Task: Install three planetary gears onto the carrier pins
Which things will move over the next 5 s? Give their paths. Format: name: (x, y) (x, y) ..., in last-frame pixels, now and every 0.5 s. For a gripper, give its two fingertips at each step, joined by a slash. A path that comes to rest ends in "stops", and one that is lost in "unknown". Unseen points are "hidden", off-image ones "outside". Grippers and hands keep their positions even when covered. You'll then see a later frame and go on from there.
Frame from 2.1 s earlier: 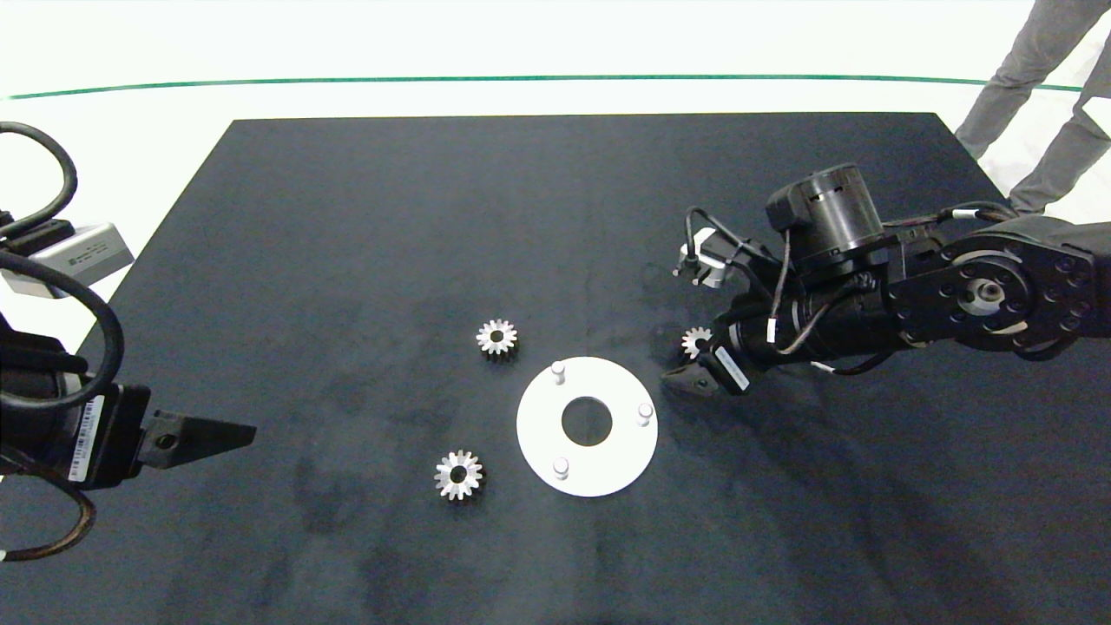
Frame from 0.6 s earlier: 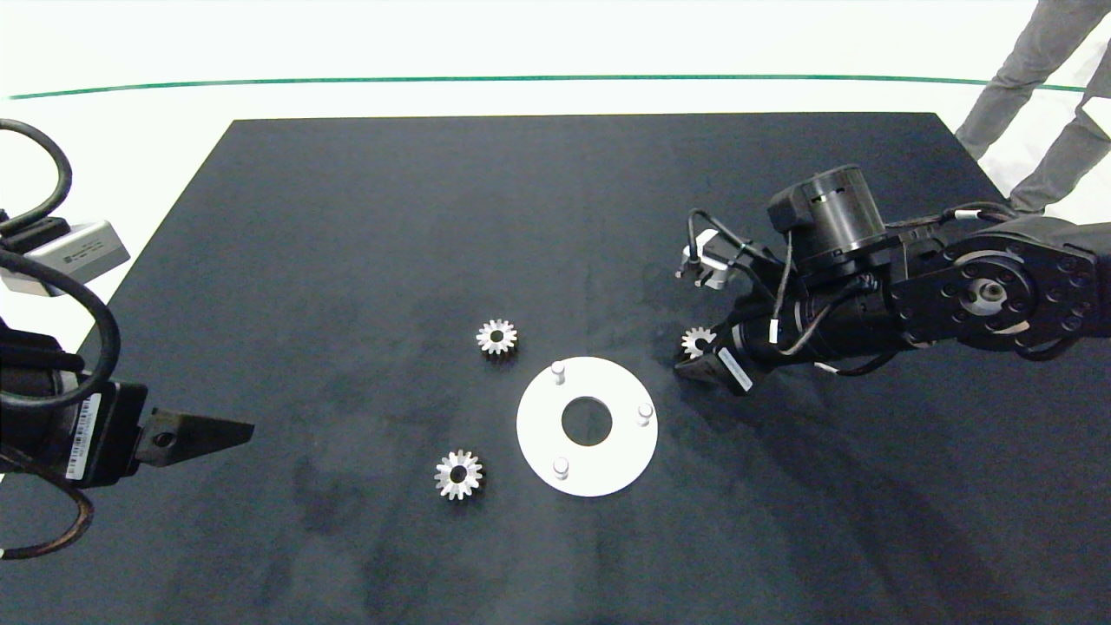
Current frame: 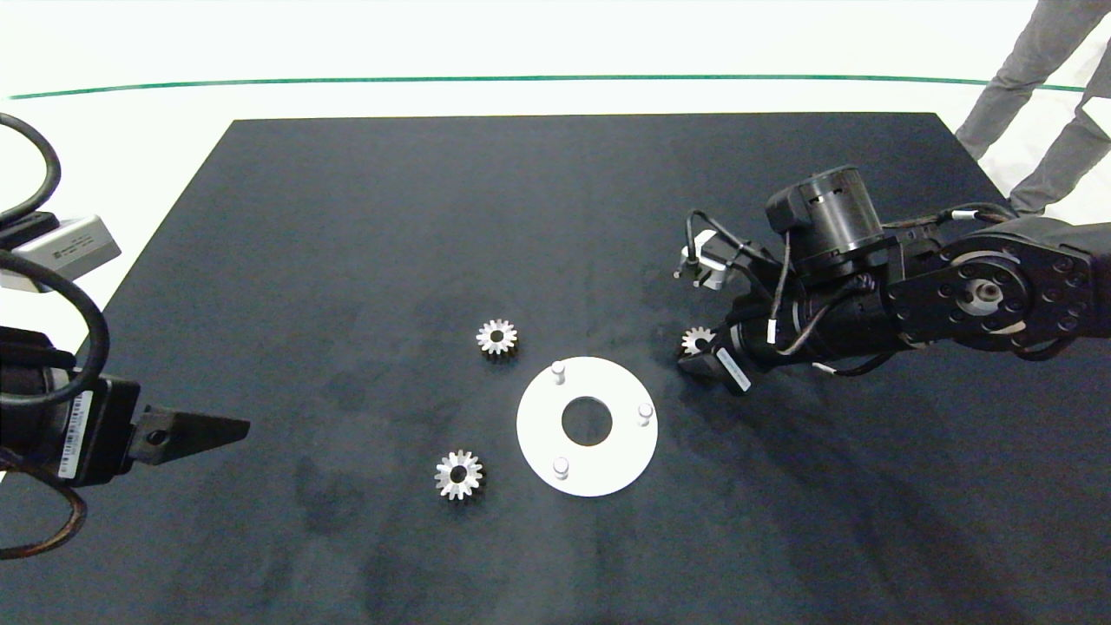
small silver gear: (698, 344) (700, 342) (713, 333) (715, 327) (699, 336) (682, 345) (662, 362) (648, 375) (644, 382) (644, 386) (643, 391)
robot's left gripper: (119, 395)/(236, 421) (116, 394)/(234, 420) (116, 395)/(234, 422) (115, 395)/(233, 421) (113, 393)/(232, 420) (107, 391)/(227, 416) (38, 369)/(173, 389) (27, 364)/(165, 385) stops
robot's right gripper: (686, 355)/(706, 333) (690, 351)/(702, 337) (706, 338)/(715, 328) (705, 329)/(714, 318) (685, 336)/(694, 323) (670, 352)/(679, 339) (650, 369)/(659, 355) (639, 382)/(647, 368) (633, 391)/(642, 377) (635, 395)/(643, 381) (636, 399)/(644, 385)

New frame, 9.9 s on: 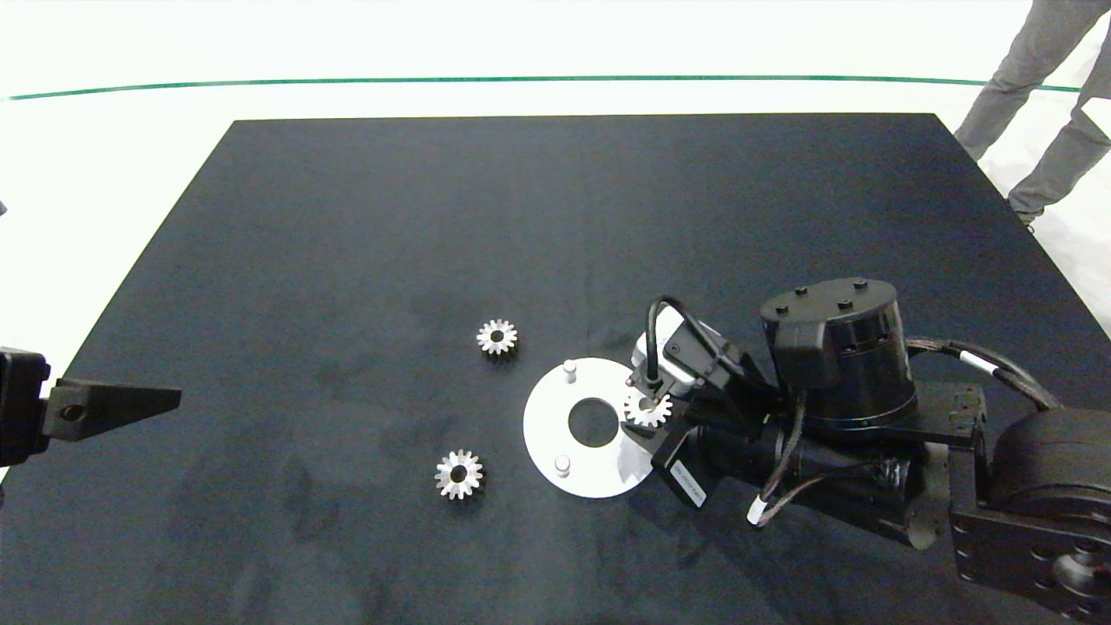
robot's left gripper: (30, 368)/(167, 391) (29, 367)/(166, 390) (28, 367)/(166, 390) (29, 368)/(166, 390) (29, 368)/(166, 392) (29, 368)/(166, 392) (29, 368)/(166, 391) (58, 376)/(190, 393) (175, 415)/(282, 473) (289, 435)/(384, 502) (364, 461)/(448, 539)
robot's right gripper: (635, 409)/(645, 396) (635, 409)/(645, 396) (637, 410)/(647, 397) (638, 406)/(649, 394) (642, 416)/(653, 403) (612, 443)/(676, 367) (611, 442)/(675, 365) (692, 396)/(770, 326) (839, 386)/(938, 339) (923, 339)/(1035, 299) (939, 329)/(1053, 288)

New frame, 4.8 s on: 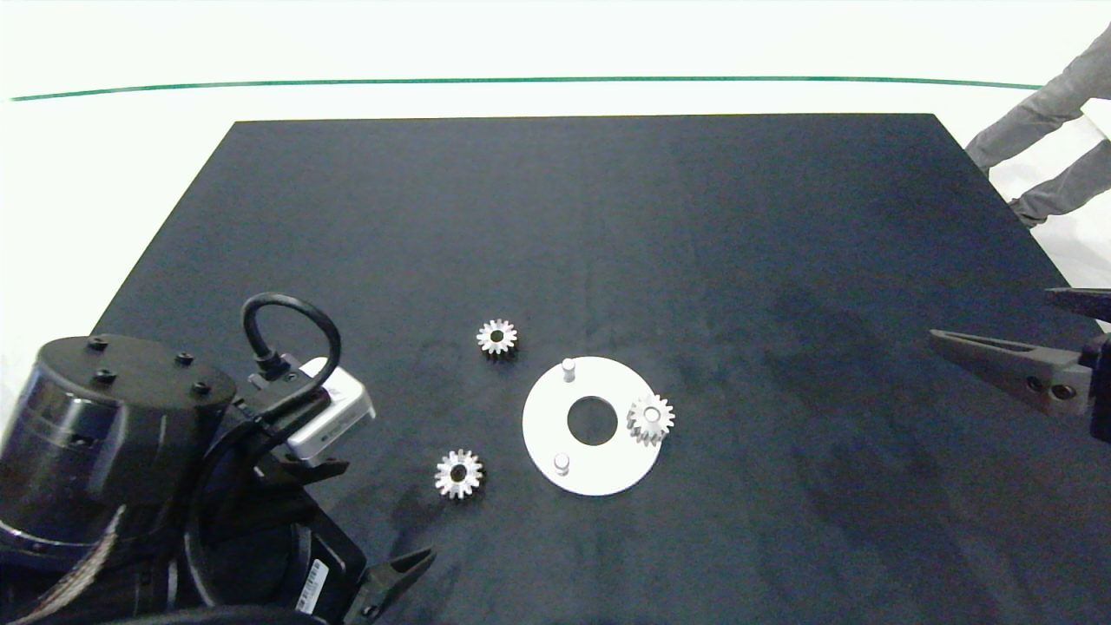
small silver gear: (458, 474) (458, 474) (458, 474) (458, 472) (459, 471) (464, 474) (469, 477) (477, 476) (492, 467) (507, 458) (528, 456)
robot's left gripper: (340, 463)/(426, 541) (393, 450)/(475, 525) (430, 440)/(505, 511) (446, 441)/(511, 504) (448, 451)/(502, 502) (454, 456)/(496, 498) (461, 459)/(492, 489) (466, 466)/(486, 485) (464, 448)/(480, 465) (495, 427)/(513, 447) (530, 442)/(547, 463)
robot's right gripper: (936, 330)/(1049, 290) (944, 327)/(1058, 286) (951, 324)/(1066, 283) (957, 323)/(1072, 282) (957, 322)/(1073, 281) (957, 322)/(1072, 281) (957, 322)/(1072, 281) (959, 322)/(1074, 281) (962, 321)/(1078, 279) (973, 319)/(1089, 277) (976, 319)/(1091, 276)

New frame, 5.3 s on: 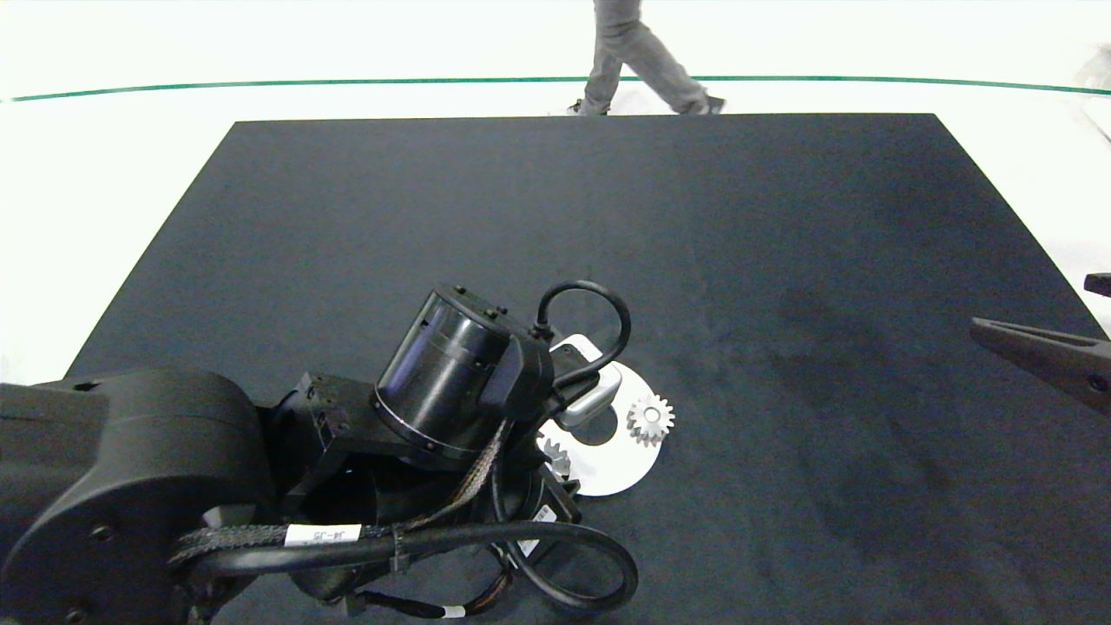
small silver gear: (545, 460) (560, 457) (569, 459) (570, 453) (568, 444) (562, 446) (557, 450) (554, 455) (556, 455) stops
robot's left gripper: (543, 444)/(560, 465) (557, 440)/(573, 460) (568, 442)/(584, 462) (573, 437)/(589, 457) (568, 427)/(584, 447) (553, 432)/(569, 452) (550, 435)/(566, 454) (552, 435)/(567, 455) (553, 437)/(568, 458) stops

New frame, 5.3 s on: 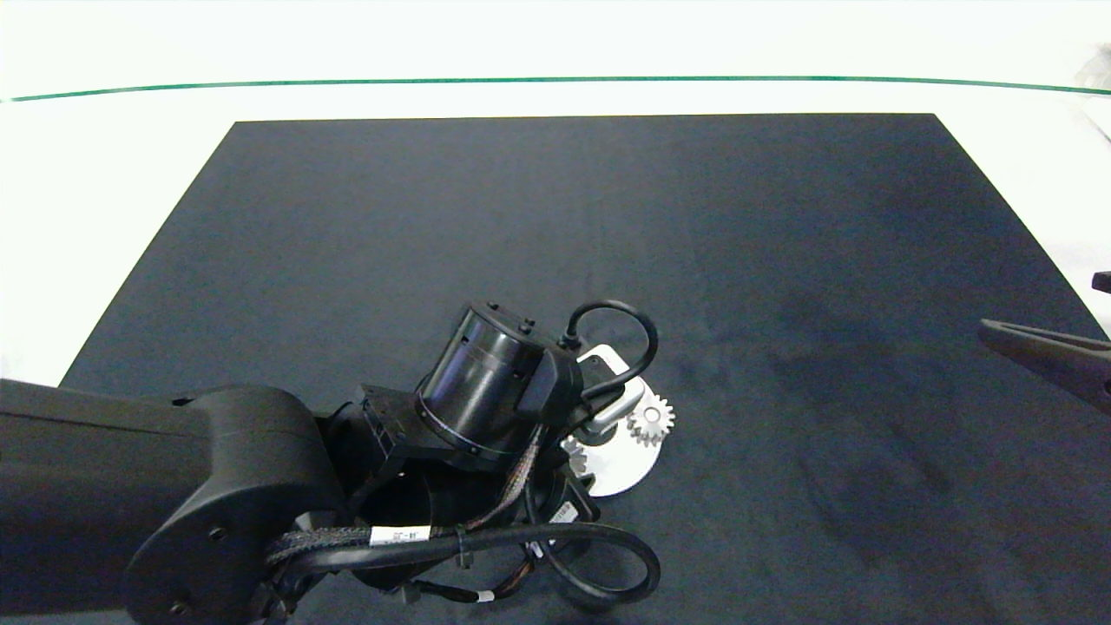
robot's left gripper: (560, 440)/(575, 461) (536, 409)/(602, 500) (521, 367)/(597, 448) (455, 288)/(543, 336) (477, 292)/(555, 336) (468, 304)/(542, 345) (448, 307)/(520, 345) (451, 314)/(512, 346) (460, 319)/(509, 345) (465, 323)/(503, 343) (470, 327)/(498, 341)

